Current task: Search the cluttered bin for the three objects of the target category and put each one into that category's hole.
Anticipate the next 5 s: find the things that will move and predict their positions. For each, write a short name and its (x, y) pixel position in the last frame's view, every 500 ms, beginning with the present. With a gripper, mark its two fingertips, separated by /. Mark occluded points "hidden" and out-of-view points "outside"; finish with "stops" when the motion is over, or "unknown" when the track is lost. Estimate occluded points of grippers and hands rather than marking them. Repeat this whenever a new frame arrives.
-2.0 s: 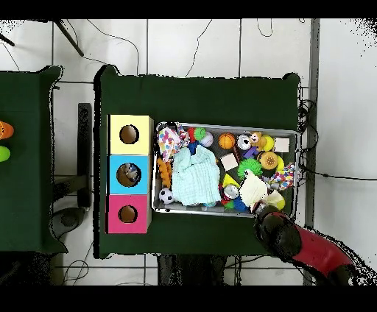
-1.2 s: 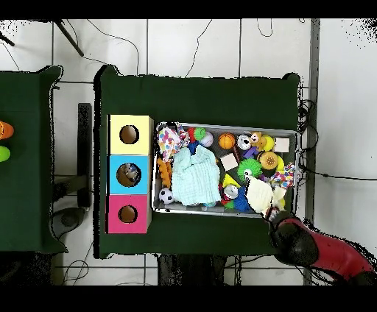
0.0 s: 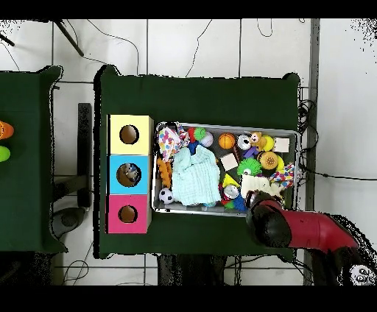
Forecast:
gripper: (262, 192)/(262, 192) (251, 192)/(251, 192) (246, 193)/(246, 193) (245, 194)/(245, 194) (248, 196)/(248, 196) (247, 205)/(247, 205) (236, 202)/(236, 202) (253, 199)/(253, 199) (255, 196)/(255, 196) (235, 194)/(235, 194) (218, 190)/(218, 190)

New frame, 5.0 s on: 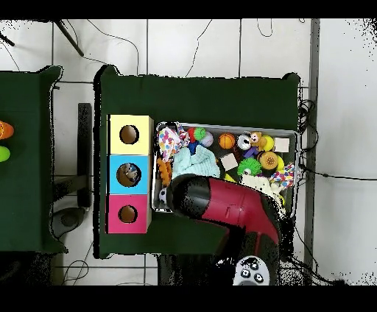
white baseball: (206, 140) (206, 140) (206, 140) hidden hidden hidden hidden hidden hidden hidden (211, 148)
red and green spiky ball: (197, 134) (197, 134) (197, 134) hidden hidden hidden (201, 135) hidden hidden hidden (186, 133)
gripper: (217, 188)/(217, 188) (215, 183)/(215, 183) (206, 174)/(206, 174) (190, 160)/(190, 160) (182, 153)/(182, 153) (215, 138)/(215, 138) (228, 137)/(228, 137) (204, 135)/(204, 135) (196, 134)/(196, 134) (201, 137)/(201, 137) (234, 166)/(234, 166)

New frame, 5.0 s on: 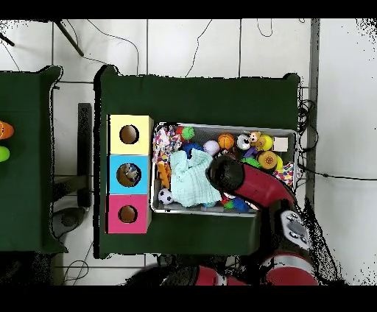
mint green cloth: (194, 179) (194, 179) (194, 179) (194, 179) (194, 179) (194, 179) (194, 179) (195, 178) (196, 177) (210, 172) (218, 169)
white baseball: (211, 148) (210, 148) (210, 148) (210, 148) hidden hidden (210, 148) hidden hidden (248, 155) (250, 155)
small orange basketball: (226, 141) (225, 142) (225, 142) (225, 142) (225, 142) (225, 142) (225, 142) (226, 142) (227, 141) (235, 139) (232, 142)
blue spiky toy: (193, 152) (193, 152) (193, 152) (193, 152) hidden hidden (193, 152) hidden (196, 148) (204, 143) (208, 141)
toy hamburger: (267, 160) (267, 160) (267, 160) hidden hidden (267, 160) (267, 160) (267, 160) (267, 160) (271, 162) (276, 162)
gripper: (230, 160)/(230, 160) (245, 187)/(245, 187) (229, 176)/(229, 176) (215, 168)/(215, 168) (210, 163)/(210, 163) (193, 163)/(193, 163) (193, 165)/(193, 165) (201, 160)/(201, 160) (204, 157)/(204, 157) (229, 156)/(229, 156) (248, 162)/(248, 162)

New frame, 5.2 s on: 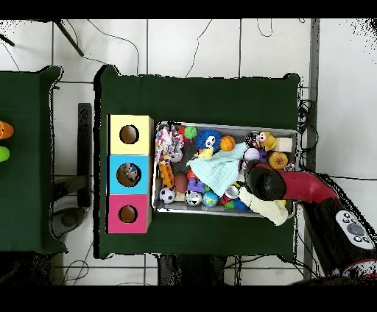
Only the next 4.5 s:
mint green cloth: (219, 170) (217, 170) (218, 171) (218, 171) (218, 170) (218, 169) (219, 168) (219, 167) (221, 167) (230, 167)
white baseball: (252, 155) (247, 155) (237, 154) (237, 154) (237, 154) (237, 154) (237, 153) (237, 152) (237, 152) (237, 149)
gripper: (248, 162)/(248, 162) (246, 164)/(246, 164) (240, 169)/(240, 169) (258, 186)/(258, 186) (226, 191)/(226, 191) (215, 196)/(215, 196) (222, 192)/(222, 192) (222, 188)/(222, 188) (223, 188)/(223, 188) (256, 178)/(256, 178)

